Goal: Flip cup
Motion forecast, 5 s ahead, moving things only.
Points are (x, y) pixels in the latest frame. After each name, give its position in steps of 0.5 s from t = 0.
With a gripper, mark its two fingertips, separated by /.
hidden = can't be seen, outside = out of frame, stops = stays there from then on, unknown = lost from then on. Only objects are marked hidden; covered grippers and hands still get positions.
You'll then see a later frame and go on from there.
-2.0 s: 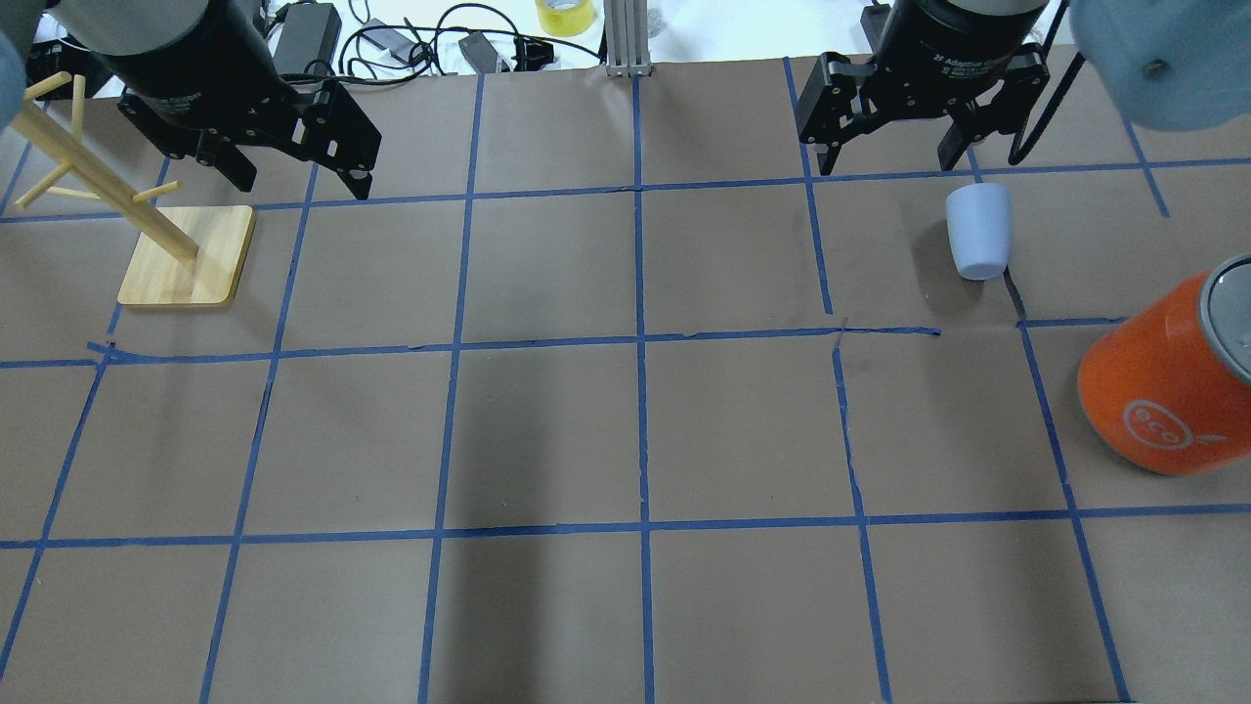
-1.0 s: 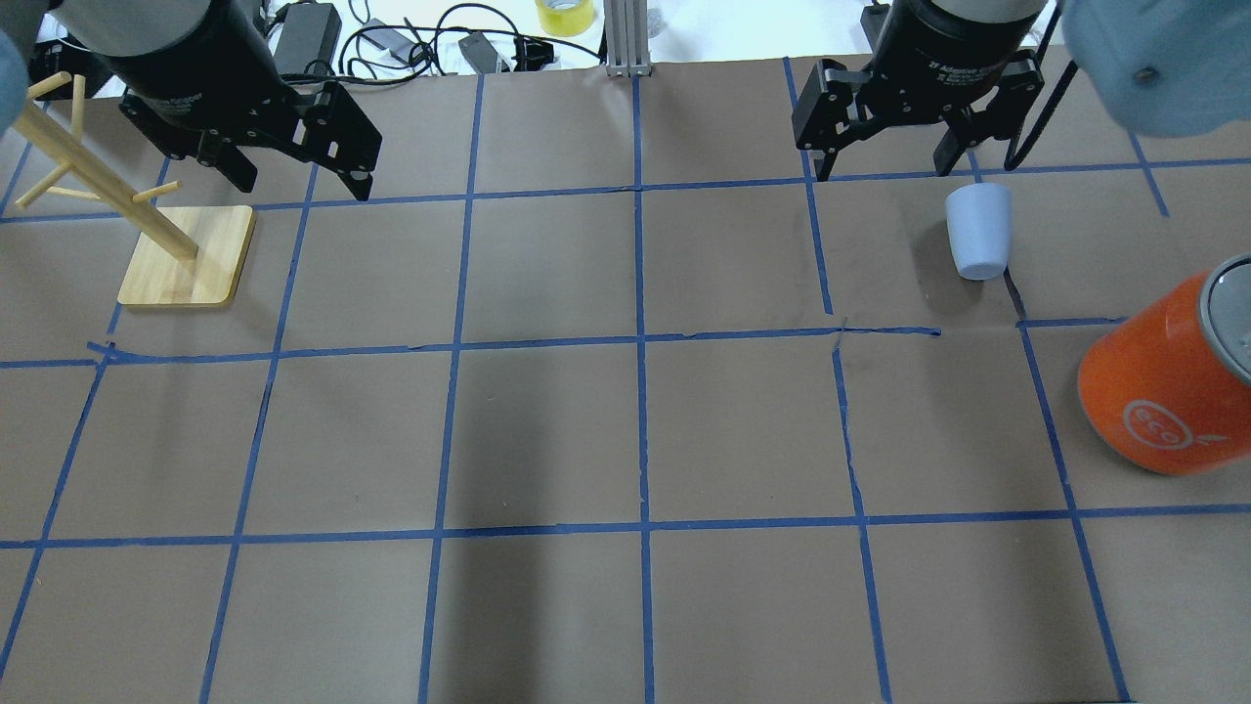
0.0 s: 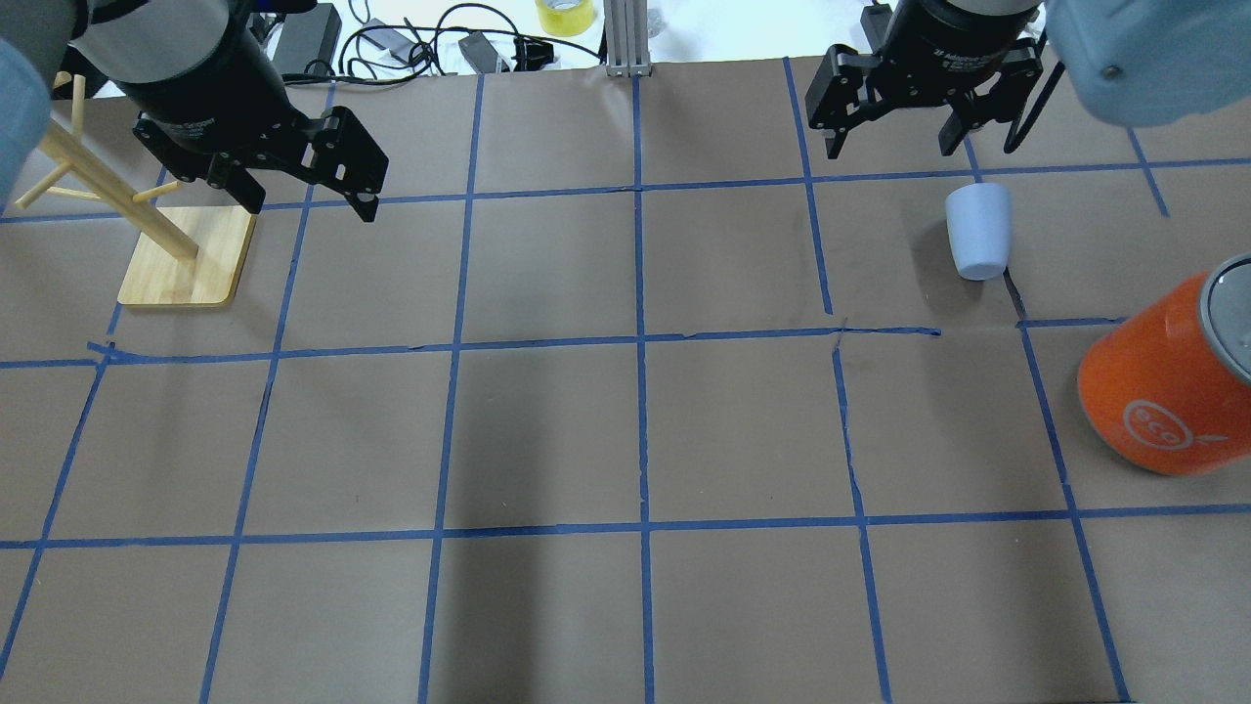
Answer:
pale blue cup: (979, 231) (979, 231) (979, 231) (979, 231) (981, 229) (959, 212) (854, 195) (712, 213) (639, 244) (617, 275) (599, 301)
robot's right gripper: (838, 148)/(942, 146) (950, 129)/(1044, 131) (961, 200)/(1039, 200) (948, 245)/(1016, 246) (954, 245)/(1012, 247) (952, 229)/(1007, 228) (837, 219)/(889, 207) (686, 248)/(731, 219) (644, 281)/(667, 232) (626, 305)/(628, 253) (619, 323)/(613, 274)

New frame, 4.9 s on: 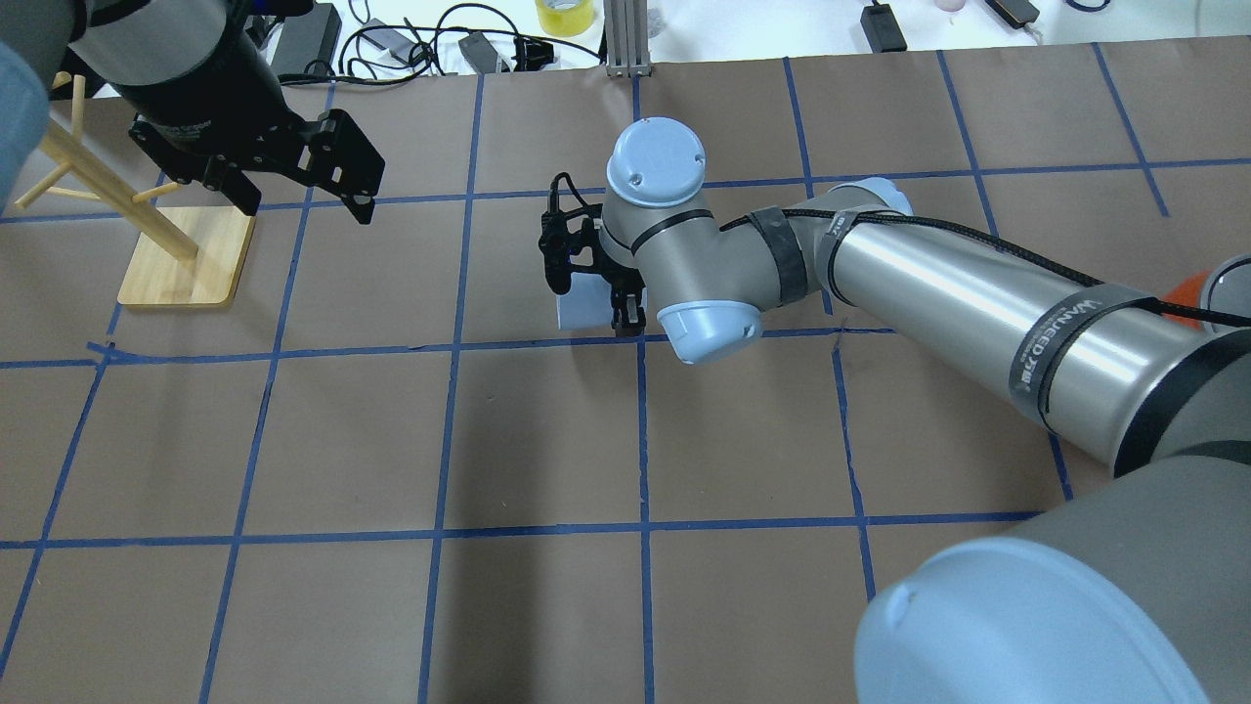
robot's left gripper: (262, 208)/(365, 214) (264, 208)/(367, 214) (271, 215)/(373, 218) (277, 218)/(379, 220) (281, 223)/(382, 224) (305, 233)/(400, 229) (380, 254)/(447, 222) (460, 282)/(507, 242) (494, 289)/(537, 250) (514, 302)/(553, 263) (561, 302)/(597, 265)
robot's right gripper: (621, 320)/(616, 270) (614, 329)/(609, 280) (618, 330)/(612, 273) (623, 318)/(617, 251) (665, 290)/(677, 211) (748, 259)/(802, 184) (771, 211)/(858, 161) (808, 157)/(910, 130) (817, 168)/(926, 162) stops

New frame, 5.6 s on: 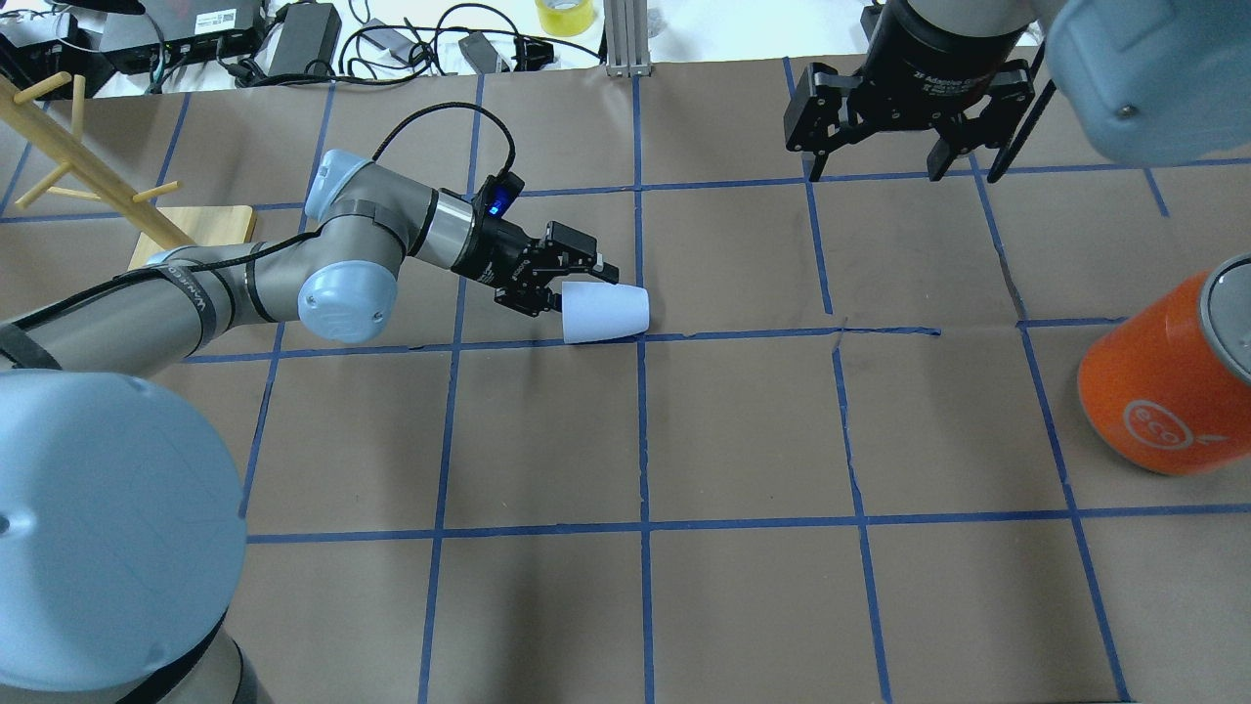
pale blue cup: (604, 311) (606, 304) (587, 271) (500, 249) (407, 221) (378, 211) (360, 224) stops
robot's left gripper: (581, 308)/(617, 275) (602, 287)/(612, 277) (594, 243)/(596, 241) (513, 222)/(516, 221) (431, 208)/(434, 208) (397, 201)/(400, 202) (384, 218)/(386, 219) (385, 225)/(388, 226) (340, 203)/(390, 214) (283, 191)/(361, 203) (233, 194)/(329, 206)

